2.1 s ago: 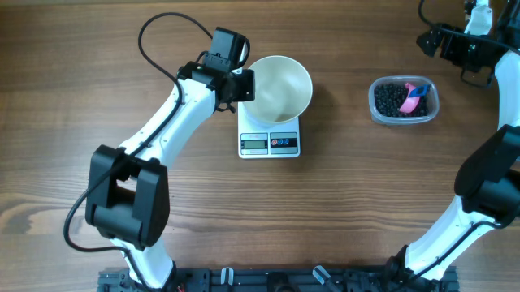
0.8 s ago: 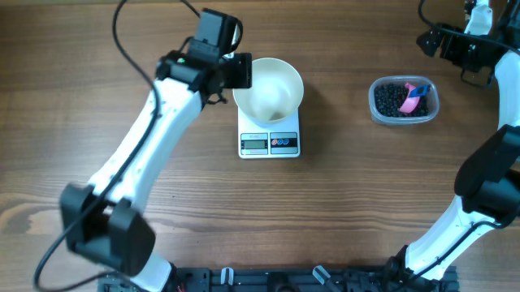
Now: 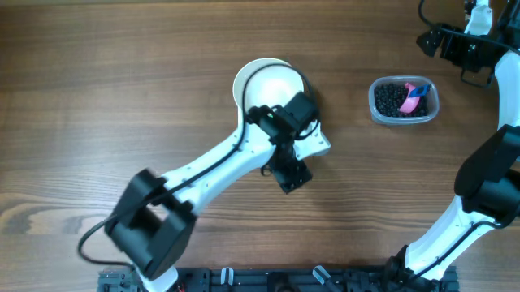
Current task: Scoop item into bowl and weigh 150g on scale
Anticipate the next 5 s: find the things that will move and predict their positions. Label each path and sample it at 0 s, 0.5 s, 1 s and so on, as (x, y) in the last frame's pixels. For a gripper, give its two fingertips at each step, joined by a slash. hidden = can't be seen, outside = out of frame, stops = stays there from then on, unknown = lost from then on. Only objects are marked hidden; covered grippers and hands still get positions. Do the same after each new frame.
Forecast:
robot's left gripper: (283, 158)/(299, 184) (276, 150)/(291, 178) (274, 146)/(288, 174) (275, 144)/(288, 171) (284, 140)/(301, 167) (209, 108)/(249, 116) (111, 86)/(154, 76) (98, 85)/(138, 73) (112, 95)/(150, 86) (137, 44)/(178, 71) (220, 105)/(238, 140)

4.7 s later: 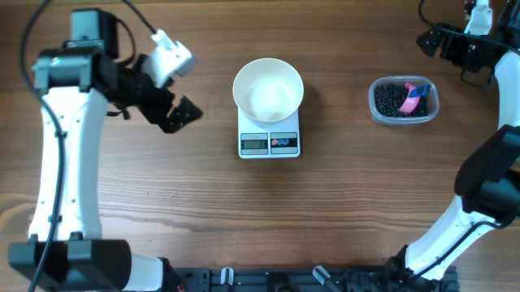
robot's left gripper: (173, 81)/(201, 112) (236, 112)/(250, 149) (224, 112)/(239, 148) (224, 105)/(239, 142) stops
robot's right gripper: (418, 40)/(448, 51) (418, 40)/(448, 51) (418, 40)/(448, 51) (418, 40)/(448, 51) (418, 40)/(448, 51) (418, 40)/(448, 51) (418, 40)/(448, 51) (418, 40)/(448, 51) (418, 40)/(448, 51) (417, 42)/(444, 60) (428, 42)/(457, 60)

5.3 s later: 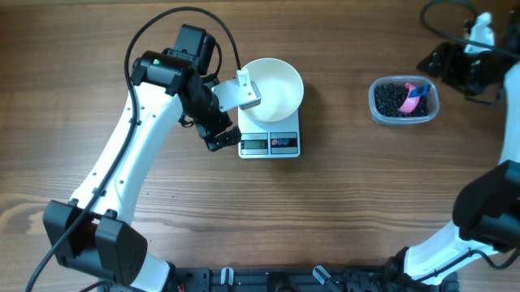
robot's right gripper: (416, 69)/(439, 80) (407, 89)/(428, 100) (411, 90)/(419, 95) (408, 95)/(414, 98) (412, 90)/(418, 93) (411, 91)/(418, 95) (414, 92)/(415, 93) (413, 94)/(414, 94) (415, 97)/(415, 98) (411, 98)/(411, 98) (410, 92)/(411, 92)

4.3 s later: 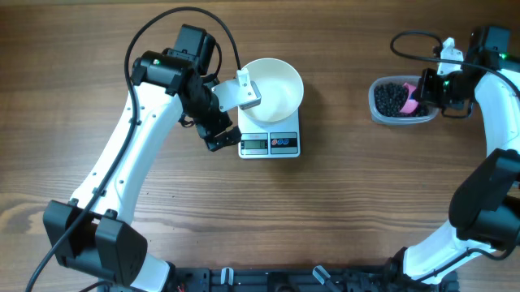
robot's right gripper: (414, 95)/(414, 95) (410, 94)/(410, 94) (410, 92)/(411, 92) (409, 93)/(410, 93) (409, 93)/(410, 93) (407, 90)/(408, 90) (404, 92)/(404, 92) (404, 90)/(405, 91) (415, 94)/(415, 94) (432, 95)/(432, 96) (434, 94)/(435, 95)

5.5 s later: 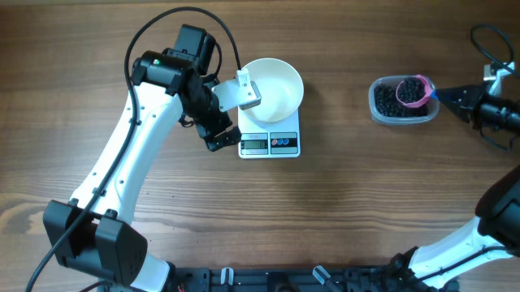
pink scoop with blue handle: (416, 92) (386, 87) (356, 82) (327, 77) (302, 71) (284, 67) (281, 62) (285, 60) (279, 59) stops
robot's right gripper: (437, 93)/(437, 93) (450, 86)/(450, 86) (419, 75)/(419, 76) (340, 76)/(340, 77) (301, 69)/(302, 69) (298, 63)/(298, 63) (286, 68)/(286, 68) (295, 65)/(296, 65) (288, 67)/(288, 67) (287, 61)/(287, 61) (287, 62)/(287, 61)

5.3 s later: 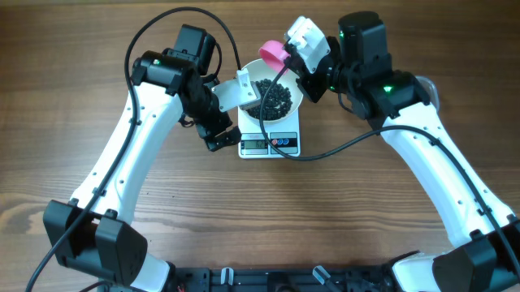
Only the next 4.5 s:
pink scoop with blue handle: (277, 56) (303, 61) (350, 75) (396, 89) (414, 96) (419, 99) (408, 97) (398, 95) (400, 96) (406, 98)
robot's right gripper: (287, 61)/(287, 61) (345, 51)/(346, 51) (410, 84)/(410, 84) (409, 88)/(409, 88) (420, 88)/(421, 87) (416, 90)/(416, 90) (409, 91)/(409, 91) (395, 89)/(395, 89) (398, 91)/(399, 91) (415, 94)/(416, 94)

